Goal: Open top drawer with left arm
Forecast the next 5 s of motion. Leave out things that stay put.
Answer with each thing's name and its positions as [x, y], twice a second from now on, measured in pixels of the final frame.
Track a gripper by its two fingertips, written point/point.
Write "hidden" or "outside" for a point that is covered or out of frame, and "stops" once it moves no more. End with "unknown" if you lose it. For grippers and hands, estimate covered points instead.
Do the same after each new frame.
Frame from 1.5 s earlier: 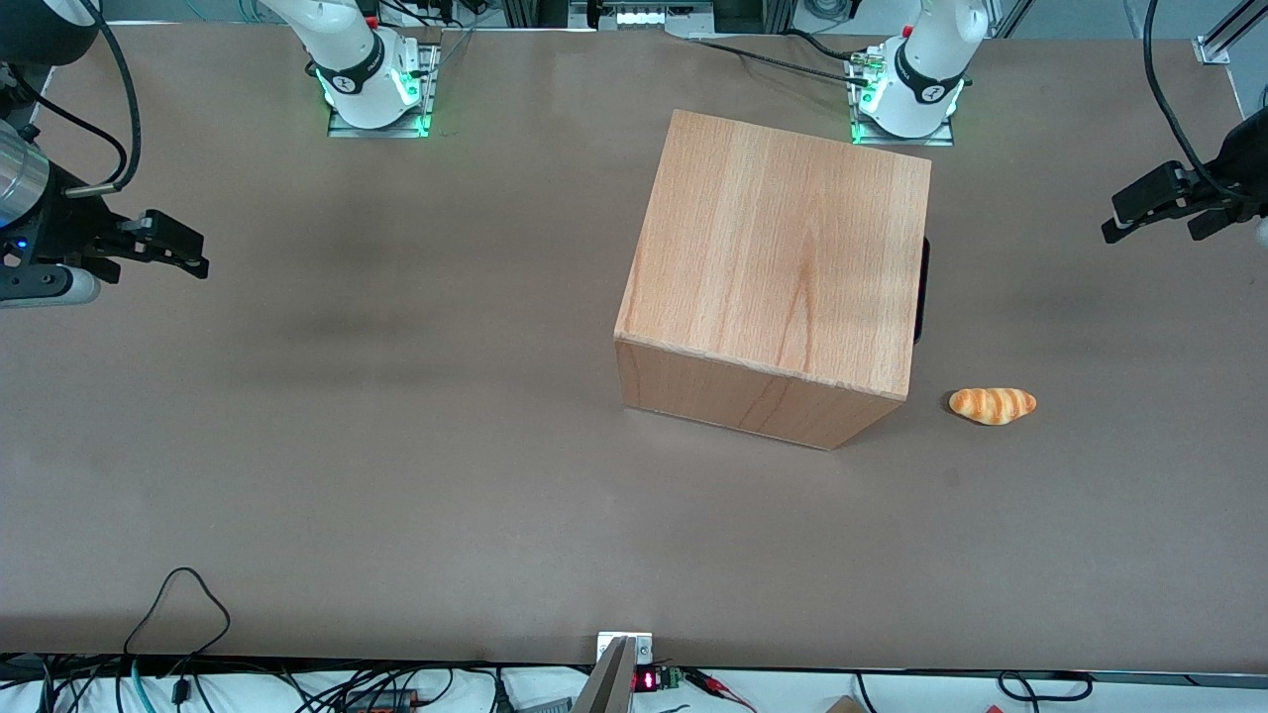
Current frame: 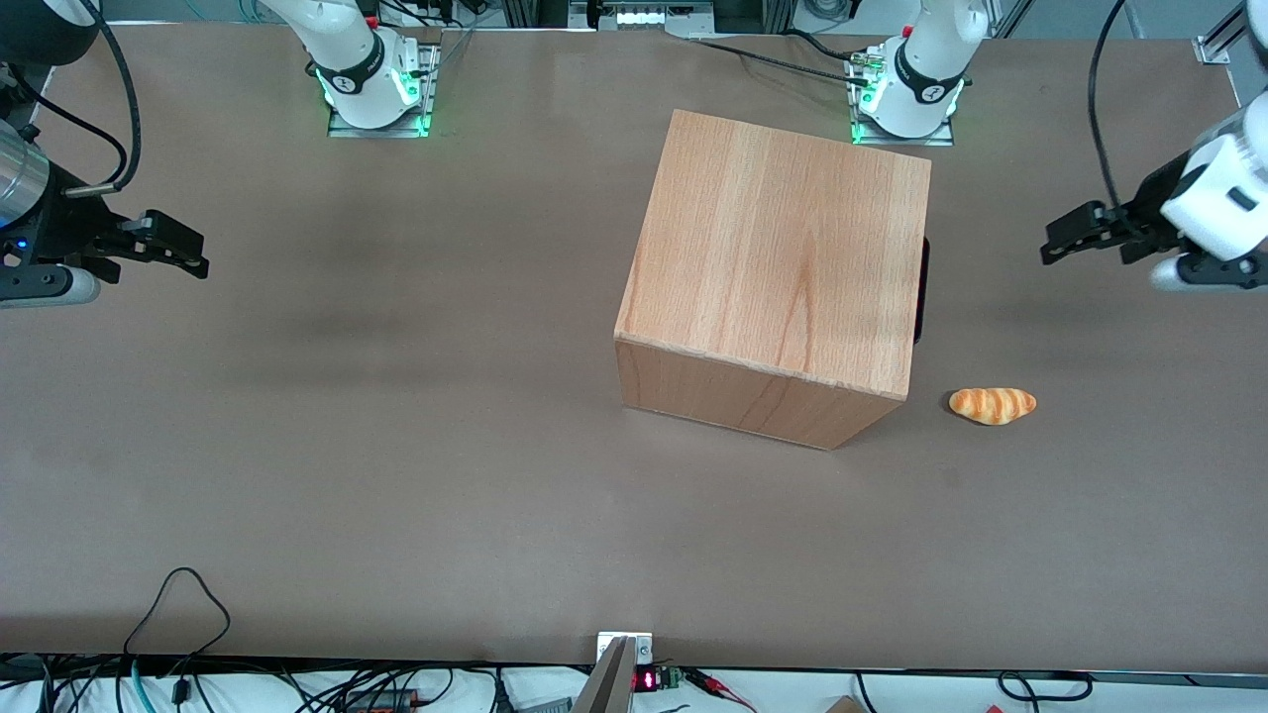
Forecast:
wooden top drawer with black handle: [814, 295] [814, 295] [814, 295] [814, 295] [814, 295] [814, 295] [814, 295] [814, 295] [815, 295] [827, 297] [847, 300]
gripper: [1045, 257]/[1117, 258] [994, 276]/[1058, 280] [963, 280]/[1022, 285] [944, 283]/[1001, 292] [924, 284]/[977, 297] [919, 288]/[971, 303] [915, 292]/[965, 310] [914, 297]/[963, 318] [909, 301]/[958, 321] [907, 305]/[956, 323] [929, 312]/[978, 324]

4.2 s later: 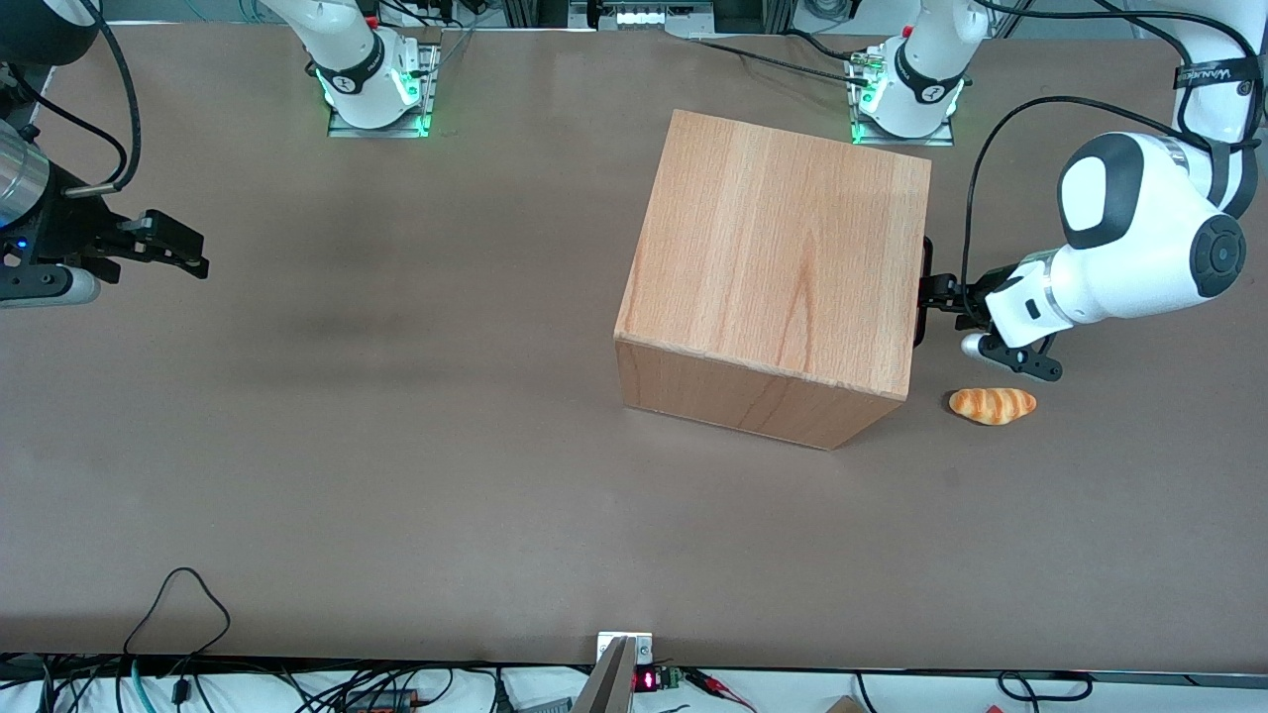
wooden top drawer with black handle: [816, 295] [836, 298] [860, 302] [905, 309] [950, 317] [981, 320] [1007, 325] stops
gripper: [908, 303]/[956, 322] [914, 309]/[963, 324] [953, 317]/[1001, 326] [1003, 332]/[1050, 334] [1044, 343]/[1090, 343] [1077, 351]/[1124, 349] [1104, 357]/[1151, 352] [1107, 360]/[1154, 355] [1130, 361]/[1175, 349] [1175, 309]/[1232, 298] [1113, 235]/[1186, 230]

